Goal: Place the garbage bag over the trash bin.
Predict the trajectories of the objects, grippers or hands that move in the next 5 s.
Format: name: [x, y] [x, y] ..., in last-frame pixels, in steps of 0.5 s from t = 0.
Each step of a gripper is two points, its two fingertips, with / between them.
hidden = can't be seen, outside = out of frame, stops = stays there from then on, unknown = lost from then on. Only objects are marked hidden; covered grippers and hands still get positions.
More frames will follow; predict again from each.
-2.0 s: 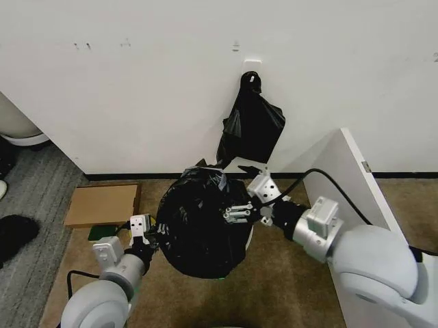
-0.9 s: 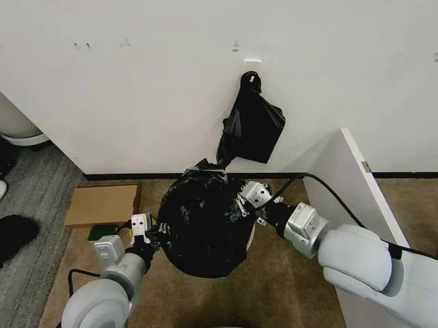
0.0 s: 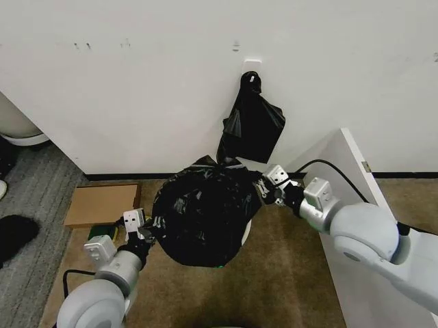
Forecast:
black garbage bag: [203, 213] [205, 213] [198, 210] [194, 209] [192, 208] [195, 209] [197, 209] [196, 208] [195, 208] [200, 209] [205, 211]
white round trash bin: [206, 219] [207, 219] [202, 216] [197, 214] [195, 213] [198, 214] [200, 214] [199, 213] [197, 211] [202, 213] [206, 216]
robot's left gripper: [166, 208]/[166, 208] [168, 208]/[168, 208] [164, 210]/[165, 210] [159, 211]/[159, 211] [157, 210]/[157, 210] [162, 210]/[162, 210] [162, 210]/[162, 210] [162, 209]/[162, 209] [159, 209]/[159, 208] [168, 211]/[168, 211] [174, 217]/[174, 217]
robot's right gripper: [249, 175]/[249, 175] [252, 184]/[252, 184] [257, 167]/[248, 173] [265, 187]/[244, 197] [263, 235]/[243, 233] [236, 241]/[216, 244] [232, 243]/[220, 244] [229, 245]/[229, 245] [240, 256]/[240, 256] [236, 259]/[236, 259] [235, 256]/[235, 256]

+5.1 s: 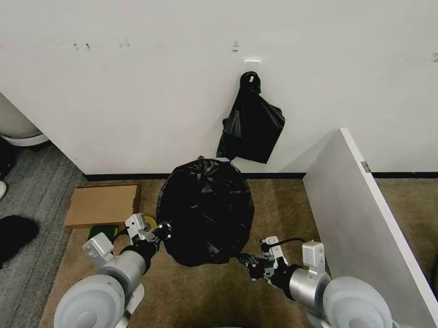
black garbage bag: [205, 212] [204, 213] [202, 214] [202, 215] [205, 220] [209, 224] stops
white round trash bin: [207, 216] [205, 216] [204, 217] [204, 218] [207, 222] [210, 227] stops
robot's left gripper: [174, 218]/[175, 218] [173, 217]/[173, 217] [162, 213]/[162, 213] [172, 214]/[172, 214] [175, 214]/[175, 214] [175, 212]/[176, 212] stops
robot's right gripper: [236, 256]/[236, 256] [244, 255]/[243, 255] [263, 248]/[249, 253] [290, 196]/[272, 192] [277, 192]/[259, 190] [264, 198]/[250, 198] [257, 196]/[253, 196] [258, 191]/[258, 191] [260, 187]/[255, 186] [253, 189]/[248, 189] [250, 192]/[250, 192]

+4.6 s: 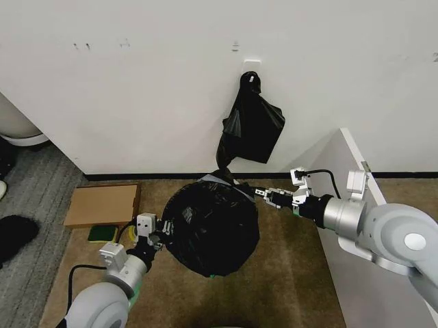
black garbage bag: [211, 225] [212, 225] [212, 224] [213, 223] [213, 223] [214, 223] [215, 222] [216, 222] [207, 219] [198, 210] [223, 215]
white round trash bin: [212, 228] [213, 227] [213, 227] [214, 226] [214, 226] [215, 226] [216, 225] [217, 224] [209, 221] [201, 213] [223, 217]
robot's left gripper: [176, 210]/[177, 210] [177, 209]/[177, 209] [180, 208]/[180, 208] [178, 208]/[178, 208] [177, 207]/[177, 207] [178, 206]/[178, 206] [180, 207]/[180, 207] [184, 205]/[184, 205] [166, 206]/[166, 206] [165, 205]/[165, 205] [189, 207]/[189, 207]
robot's right gripper: [252, 190]/[249, 190] [250, 191]/[250, 191] [257, 185]/[257, 185] [263, 178]/[261, 177] [261, 182]/[249, 178] [251, 182]/[249, 182] [255, 177]/[255, 177] [261, 187]/[261, 187] [269, 171]/[261, 170] [239, 201]/[233, 204] [215, 220]/[215, 220]

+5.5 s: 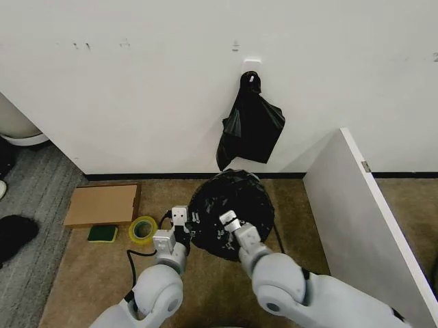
black garbage bag: [231, 215] [237, 219] [236, 222] [235, 225] [234, 227] [233, 227] [233, 226] [232, 226] [232, 226] [228, 224] [218, 219]
white round trash bin: [231, 217] [235, 221] [235, 223] [234, 225] [233, 227] [233, 227] [232, 226] [232, 226] [232, 226] [228, 224] [219, 220]
robot's left gripper: [197, 204]/[197, 204] [202, 208]/[202, 208] [202, 210]/[202, 210] [196, 210]/[196, 210] [199, 211]/[199, 211] [194, 210]/[195, 210] [198, 210]/[198, 210] [191, 209]/[191, 209] [196, 210]/[196, 210] [197, 210]/[197, 210] [181, 205]/[182, 205]
robot's right gripper: [218, 220]/[218, 220] [212, 219]/[212, 219] [214, 216]/[214, 216] [218, 210]/[218, 210] [219, 209]/[219, 209] [221, 209]/[221, 209] [225, 216]/[225, 216] [223, 211]/[223, 211] [214, 203]/[213, 203] [216, 200]/[216, 200] [219, 200]/[216, 202]

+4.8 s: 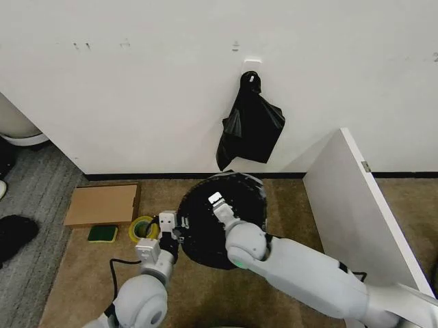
black garbage bag: [222, 220] [211, 217] [214, 222] [215, 224] [215, 224] [218, 225] [222, 227] [224, 229] [226, 227] [228, 225] [216, 219]
white round trash bin: [223, 221] [212, 218] [215, 221] [215, 222] [215, 220] [217, 221] [221, 223] [223, 223] [224, 222] [226, 221] [217, 220]
robot's right gripper: [218, 201]/[218, 201] [228, 195]/[217, 202] [243, 173]/[218, 192] [264, 163]/[240, 182] [270, 169]/[247, 189] [270, 169]/[248, 189] [276, 169]/[254, 188] [279, 172]/[258, 192] [285, 174]/[264, 193] [290, 180]/[269, 196] [288, 170]/[265, 186]

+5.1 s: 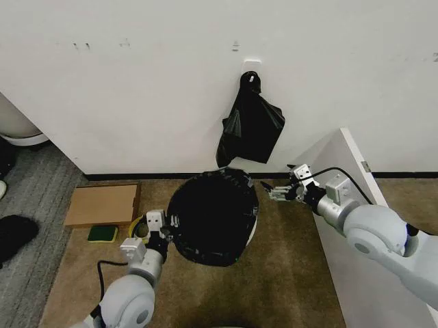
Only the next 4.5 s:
black garbage bag: [213, 217] [203, 215] [208, 213] [211, 212] [212, 211] [212, 211] [212, 212] [213, 214] [214, 223] [216, 233]
white round trash bin: [214, 219] [205, 217] [210, 215] [213, 214] [214, 213] [214, 214] [214, 214] [214, 216] [214, 225] [215, 233]
robot's left gripper: [179, 206]/[179, 206] [173, 215]/[173, 215] [181, 215]/[181, 214] [183, 214]/[183, 214] [183, 212]/[183, 212] [181, 212]/[181, 212] [180, 212]/[180, 212] [181, 211]/[181, 211] [178, 220]/[179, 220] [187, 238]/[187, 238]
robot's right gripper: [286, 168]/[263, 182] [294, 184]/[267, 190] [260, 218]/[234, 229] [251, 217]/[235, 224] [248, 217]/[246, 218] [257, 211]/[256, 211] [265, 213]/[264, 213] [261, 220]/[261, 220] [273, 216]/[263, 218] [303, 206]/[278, 209]

